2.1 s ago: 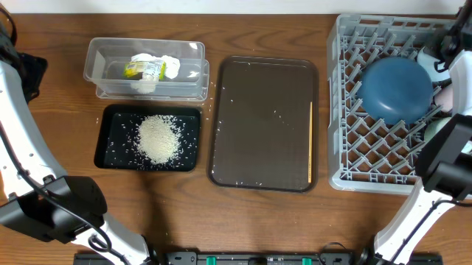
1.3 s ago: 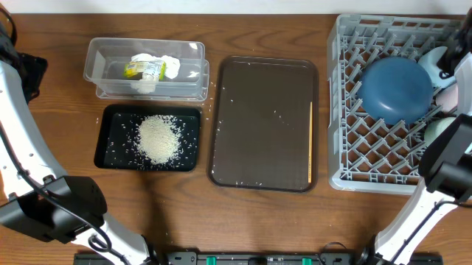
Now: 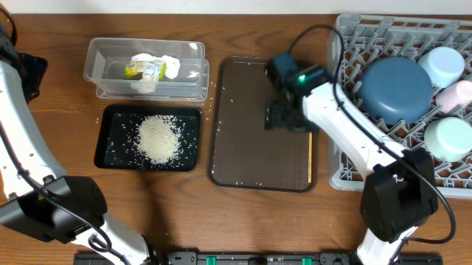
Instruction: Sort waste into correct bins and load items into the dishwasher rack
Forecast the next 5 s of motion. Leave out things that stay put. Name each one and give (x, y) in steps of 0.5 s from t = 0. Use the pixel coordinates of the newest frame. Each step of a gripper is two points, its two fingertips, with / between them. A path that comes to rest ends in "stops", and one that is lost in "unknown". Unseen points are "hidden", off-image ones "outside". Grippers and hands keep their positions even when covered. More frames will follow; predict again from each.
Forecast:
wooden chopstick: (310, 142) (310, 142) (310, 142) (310, 142) (309, 142) (305, 142) (302, 143) (302, 142) (304, 138) (321, 113) (358, 71)
right gripper: (276, 124)/(310, 127) (282, 137)/(314, 140) (286, 141)/(315, 144) (287, 140)/(315, 143) (289, 140)/(312, 142) (293, 140)/(308, 142) (297, 141)/(305, 141) (299, 139)/(306, 140) (301, 134)/(308, 134) (318, 109)/(325, 110) (355, 72)/(363, 73)

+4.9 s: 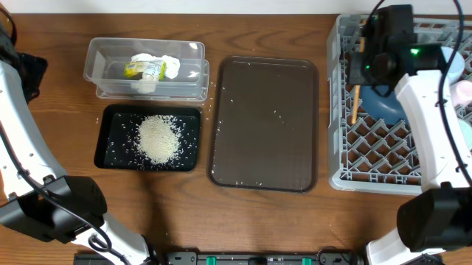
right gripper: (355, 72)/(362, 73) (354, 73)/(366, 74) (353, 75)/(371, 76) (351, 88)/(374, 90) (346, 110)/(375, 112) (342, 133)/(377, 134) (316, 140)/(358, 138) (318, 150)/(361, 144) (334, 151)/(378, 148) (350, 150)/(393, 150) (356, 149)/(399, 150)

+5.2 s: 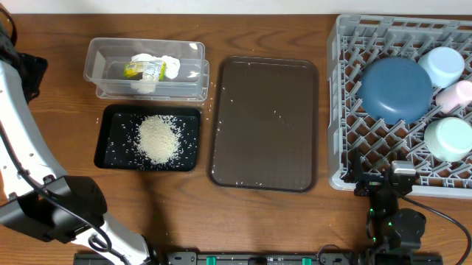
left gripper: (7, 85)/(35, 94) (7, 85)/(35, 94) (28, 84)/(66, 87) (49, 83)/(97, 79) (81, 115)/(128, 107) (117, 157)/(156, 146) (125, 152)/(166, 147) stops

